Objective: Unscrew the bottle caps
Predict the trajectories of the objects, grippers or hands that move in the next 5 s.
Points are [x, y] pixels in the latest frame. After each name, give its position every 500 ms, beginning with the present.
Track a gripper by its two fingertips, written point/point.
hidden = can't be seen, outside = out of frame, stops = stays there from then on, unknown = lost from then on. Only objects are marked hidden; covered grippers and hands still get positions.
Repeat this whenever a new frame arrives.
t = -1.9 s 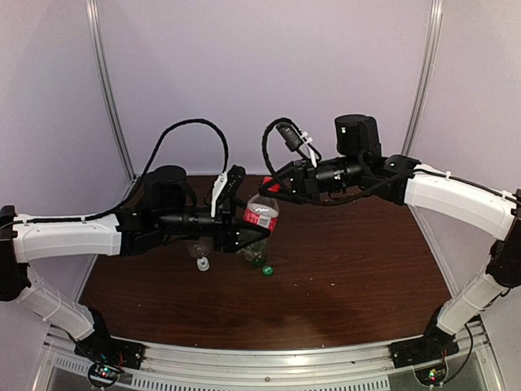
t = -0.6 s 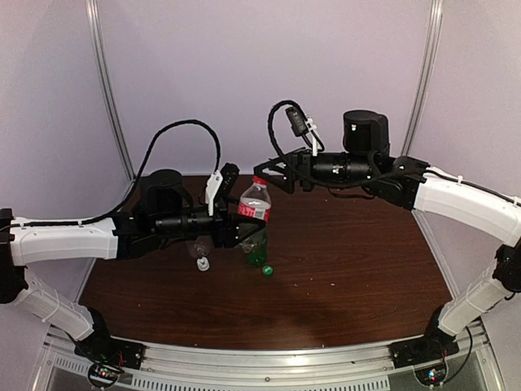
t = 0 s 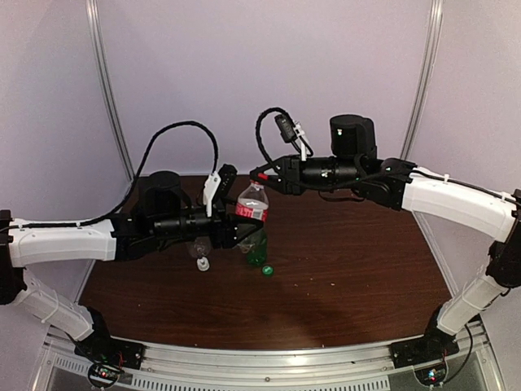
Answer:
clear bottle with red label: [251, 214] [249, 217] [249, 237] [249, 237] [249, 229] [246, 225] [245, 223] [245, 236] [247, 242] [248, 235] [245, 224]
red bottle cap: [258, 176] [257, 178] [258, 197] [258, 198] [258, 192] [255, 188] [254, 187] [254, 198] [256, 204] [257, 197] [254, 188]
robot's left gripper: [253, 210]/[262, 224] [252, 211]/[260, 226] [259, 236]/[254, 256] [259, 232]/[256, 252] [253, 222]/[259, 239] [248, 220]/[256, 236] [246, 217]/[255, 233] [253, 231]/[254, 250] [255, 241]/[251, 260] [254, 231]/[255, 250] [248, 219]/[255, 234]
robot's right gripper: [252, 175]/[256, 174] [250, 177]/[254, 175] [258, 205]/[253, 197] [261, 187]/[258, 176] [257, 166]/[268, 162] [245, 182]/[256, 177] [245, 185]/[250, 183] [250, 203]/[249, 196] [256, 215]/[250, 203] [261, 185]/[263, 171] [249, 174]/[265, 168]

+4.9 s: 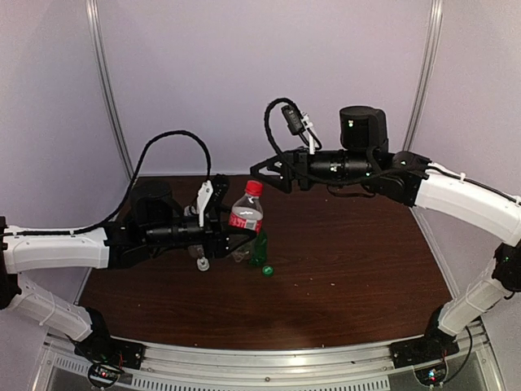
clear bottle with red label: [245, 224] [244, 222] [244, 222] [245, 236] [246, 249] [248, 237] [246, 227] [244, 223] [242, 221] [242, 228] [243, 241]
red bottle cap: [254, 188] [253, 187] [253, 187] [254, 198] [256, 209] [258, 199] [254, 192] [251, 187] [250, 186] [250, 191] [251, 201]
robot's left gripper: [248, 219]/[255, 234] [246, 218]/[255, 233] [246, 218]/[254, 233] [255, 237]/[251, 257] [257, 244]/[250, 264] [255, 232]/[256, 250] [248, 220]/[256, 235] [246, 218]/[254, 233] [244, 217]/[253, 232] [243, 216]/[252, 231] [253, 236]/[249, 255]
robot's right gripper: [251, 172]/[267, 166] [244, 186]/[251, 183] [244, 186]/[249, 184] [250, 210]/[246, 202] [257, 221]/[248, 206] [254, 189]/[257, 173] [249, 170]/[267, 165] [241, 181]/[253, 178] [241, 183]/[247, 182] [240, 184]/[245, 181] [247, 205]/[244, 197]

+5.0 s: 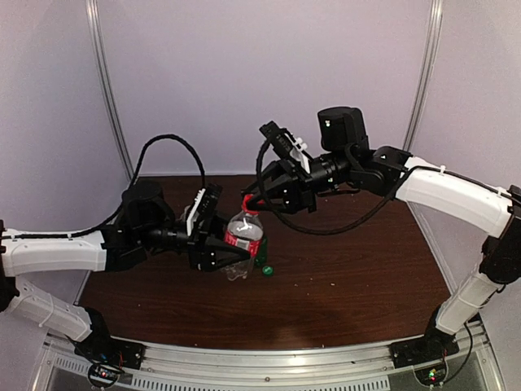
clear bottle with red label: [243, 242] [244, 239] [245, 231] [242, 223] [242, 222] [241, 229] [242, 244] [244, 246] [246, 235] [245, 225] [244, 223]
red bottle cap: [251, 202] [252, 199] [253, 193] [249, 188] [249, 187] [249, 192] [250, 204] [252, 206] [254, 195] [253, 188] [251, 185]
robot's left gripper: [253, 236]/[249, 255] [254, 236]/[251, 255] [250, 224]/[254, 241] [245, 218]/[253, 233] [244, 218]/[252, 232] [243, 217]/[252, 232] [253, 243]/[247, 261] [254, 244]/[248, 263] [254, 226]/[255, 244] [249, 219]/[255, 234] [247, 219]/[254, 233]
robot's right gripper: [247, 205]/[244, 197] [251, 208]/[247, 192] [255, 172]/[266, 161] [242, 182]/[259, 176] [240, 187]/[247, 184] [241, 188]/[246, 185] [249, 214]/[244, 206] [252, 215]/[246, 201] [251, 186]/[257, 173] [242, 181]/[258, 176] [244, 183]/[249, 181]

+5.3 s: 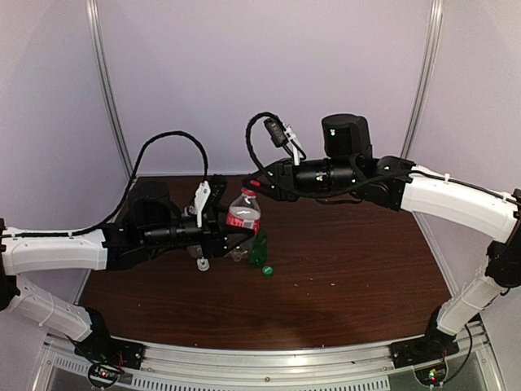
clear bottle with red label: [243, 223] [244, 240] [245, 250] [247, 243] [246, 230] [244, 223] [242, 222] [242, 233] [245, 253] [247, 248] [248, 233]
red bottle cap: [251, 184] [253, 201] [254, 208] [256, 202] [253, 193] [251, 187] [249, 185] [253, 194] [259, 213] [260, 208] [260, 193]
robot's left gripper: [246, 218]/[253, 233] [253, 240]/[250, 259] [256, 245]/[250, 264] [256, 237]/[253, 255] [250, 221]/[256, 237] [245, 219]/[253, 234] [243, 218]/[252, 232] [249, 229]/[252, 246] [257, 253]/[248, 272] [258, 246]/[250, 266] [253, 225]/[256, 242]
robot's right gripper: [243, 184]/[248, 181] [250, 208]/[247, 200] [253, 214]/[248, 202] [254, 211]/[251, 191] [250, 176]/[265, 169] [243, 184]/[253, 181] [241, 184]/[247, 183] [245, 199]/[246, 192] [262, 224]/[254, 213] [265, 219]/[254, 200] [261, 176]/[269, 164]

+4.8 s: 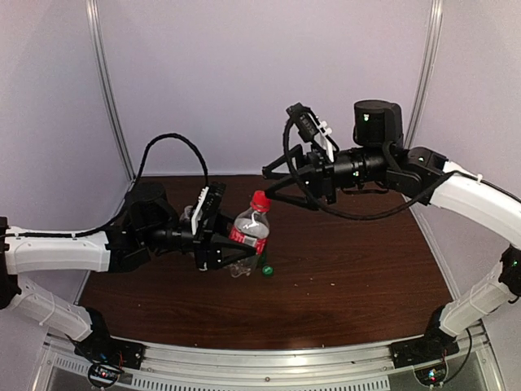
clear bottle with red label: [248, 239] [246, 226] [243, 222] [242, 222] [244, 244] [245, 254] [246, 250] [247, 242] [249, 237] [249, 233] [248, 231]
red bottle cap: [260, 199] [256, 187] [254, 184] [253, 183] [257, 203] [261, 213] [261, 209] [261, 202] [263, 197] [263, 193] [262, 191]
robot's left gripper: [256, 232]/[255, 250] [248, 219]/[255, 234] [244, 215]/[252, 230] [244, 216]/[252, 231] [253, 237]/[250, 256] [257, 249]/[246, 268] [257, 245]/[247, 264] [257, 235]/[252, 254] [256, 230]/[255, 248] [254, 226]/[255, 243] [253, 225]/[255, 242]
robot's right gripper: [266, 192]/[264, 174] [250, 176]/[266, 171] [244, 184]/[254, 181] [245, 183]/[250, 181] [254, 205]/[251, 196] [262, 220]/[255, 209] [266, 218]/[256, 200] [269, 213]/[262, 189] [262, 188]/[265, 174] [256, 191]/[262, 182] [257, 192]/[260, 188]

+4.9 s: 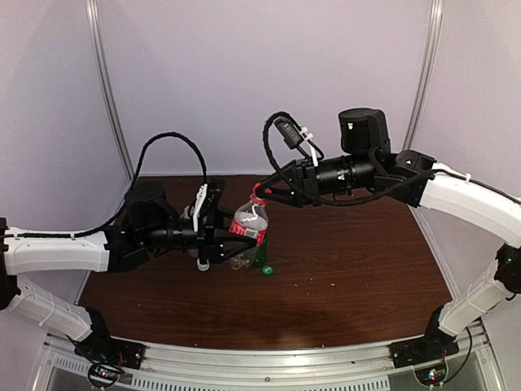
clear bottle with red label: [248, 231] [247, 237] [238, 227] [229, 217] [228, 218] [228, 219] [231, 221] [236, 226] [246, 234] stops
red bottle cap: [261, 191] [265, 195] [287, 216] [308, 237] hidden hidden hidden [301, 240] stops
robot's left gripper: [253, 225]/[255, 242] [254, 230]/[254, 248] [248, 231]/[246, 252] [232, 209]/[239, 226] [231, 210]/[238, 227] [230, 212]/[238, 228] [230, 212]/[238, 229] [236, 219]/[243, 235] [250, 227]/[255, 243] stops
robot's right gripper: [257, 192]/[260, 187] [262, 198]/[263, 192] [291, 190]/[292, 183] [303, 238]/[309, 234] [294, 241]/[300, 238] [296, 239]/[305, 236] [298, 240]/[313, 235] [302, 201]/[318, 193] [276, 192]/[284, 178] [254, 210]/[258, 201] [254, 208]/[256, 203]

